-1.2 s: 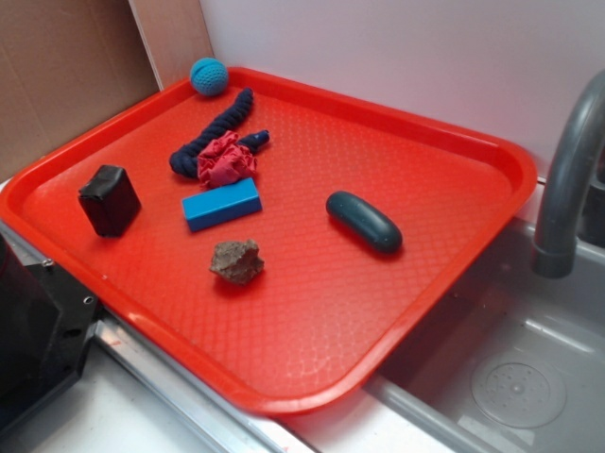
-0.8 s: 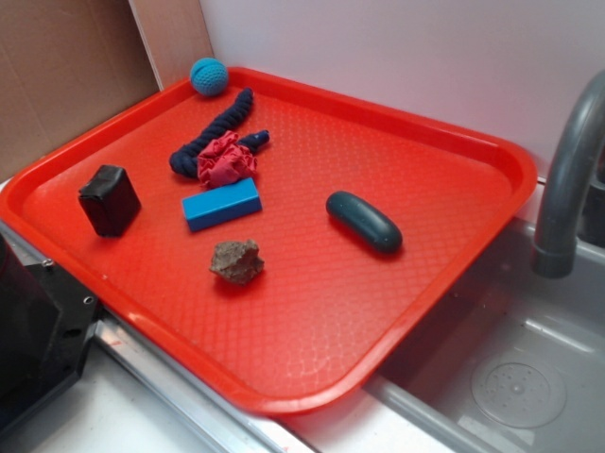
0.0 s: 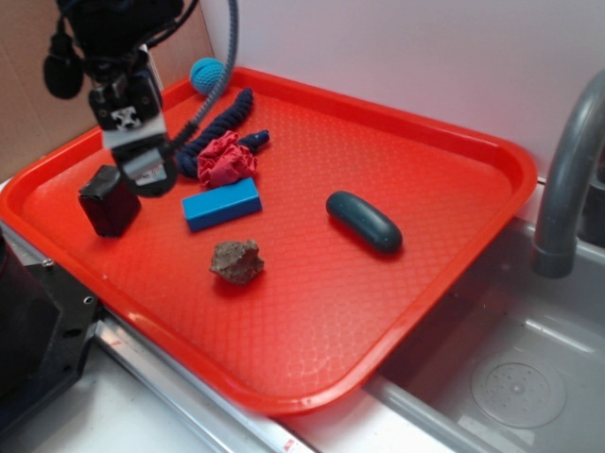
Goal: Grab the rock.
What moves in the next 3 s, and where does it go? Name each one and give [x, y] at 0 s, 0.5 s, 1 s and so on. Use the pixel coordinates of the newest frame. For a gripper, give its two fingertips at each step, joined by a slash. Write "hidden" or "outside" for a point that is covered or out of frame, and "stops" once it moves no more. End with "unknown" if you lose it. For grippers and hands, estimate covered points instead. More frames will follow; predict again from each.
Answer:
brown rock: [236, 261] [238, 261] [286, 238] [310, 226] [271, 196] [221, 158] [192, 135]
dark green toy cucumber: [365, 222] [365, 222] [366, 222] [367, 222] [371, 221] [377, 221] [380, 221]
gripper: [154, 191]/[159, 125] [208, 266]/[218, 196] [213, 279]/[230, 206] [257, 254]/[270, 183] [251, 218]/[256, 159] [224, 180]/[221, 136] [207, 158]/[199, 123]

